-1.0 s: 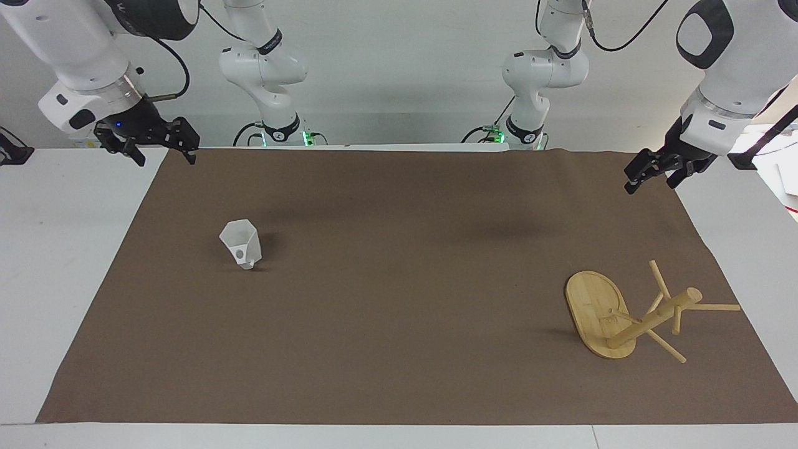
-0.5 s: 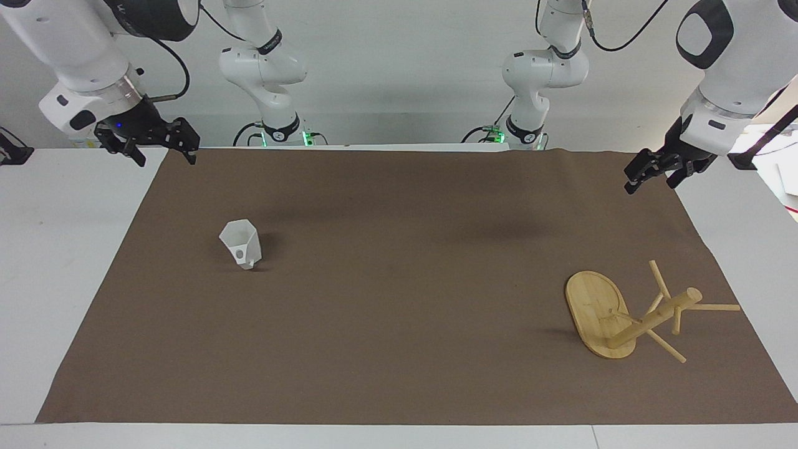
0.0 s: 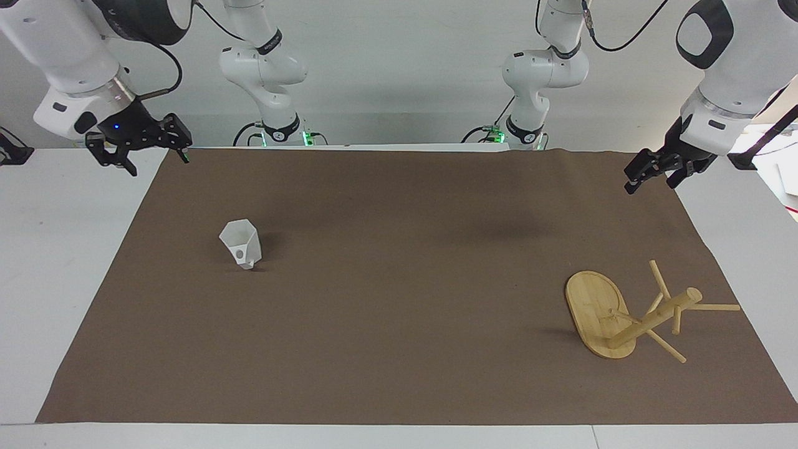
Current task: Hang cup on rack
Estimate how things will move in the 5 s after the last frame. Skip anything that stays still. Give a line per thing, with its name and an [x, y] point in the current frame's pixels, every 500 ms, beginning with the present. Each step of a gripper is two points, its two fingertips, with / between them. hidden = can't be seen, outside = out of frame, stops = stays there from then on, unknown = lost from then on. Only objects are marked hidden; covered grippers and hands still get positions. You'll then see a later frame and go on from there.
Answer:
white faceted cup: [242, 243] [242, 243] [242, 243] [242, 243] [244, 244] [244, 244] [245, 243] [250, 242] [281, 244] [377, 252] [442, 246]
robot's left gripper: [631, 190]/[671, 185] [631, 190]/[671, 185] [631, 190]/[671, 185] [631, 190]/[671, 185] [631, 190]/[671, 185] [631, 190]/[671, 185] [631, 190]/[671, 185] [629, 190]/[669, 185] [621, 190]/[661, 185] [590, 192]/[632, 189] [487, 215]/[527, 211]
robot's right gripper: [136, 172]/[183, 160] [125, 226]/[153, 193] [193, 252]/[203, 219] [221, 267]/[229, 237] [233, 268]/[240, 238] [242, 264]/[247, 235] [250, 261]/[254, 233] [259, 255]/[261, 228] [284, 259]/[285, 235] [390, 273]/[392, 245] [447, 265]/[451, 238]

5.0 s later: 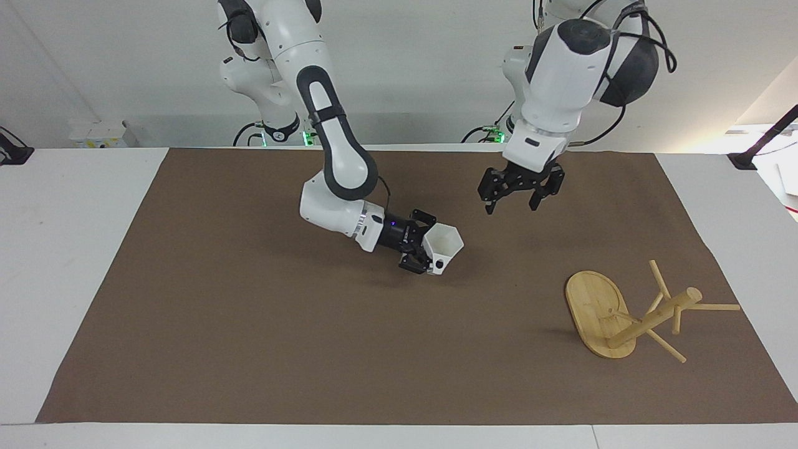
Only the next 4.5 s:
white faceted cup: [441, 247] [453, 240] [454, 238] [451, 239] [455, 245] [521, 276] [574, 292] [602, 313] [613, 326] [614, 326]
robot's left gripper: [493, 211]/[533, 207] [467, 237]/[505, 231] [462, 233]/[491, 228] [466, 240]/[469, 239] [469, 241]/[471, 241] [539, 266]/[540, 265] [585, 276]/[585, 275] [607, 293]/[607, 292] [622, 295]/[627, 281] [619, 237]/[649, 225]
robot's right gripper: [445, 266]/[449, 239] [458, 257]/[463, 231] [456, 256]/[462, 231] [454, 258]/[460, 232] [440, 256]/[450, 224] [347, 269]/[364, 239] [275, 289]/[294, 261] [206, 288]/[239, 257] [160, 245]/[203, 223] [151, 171]/[196, 169]

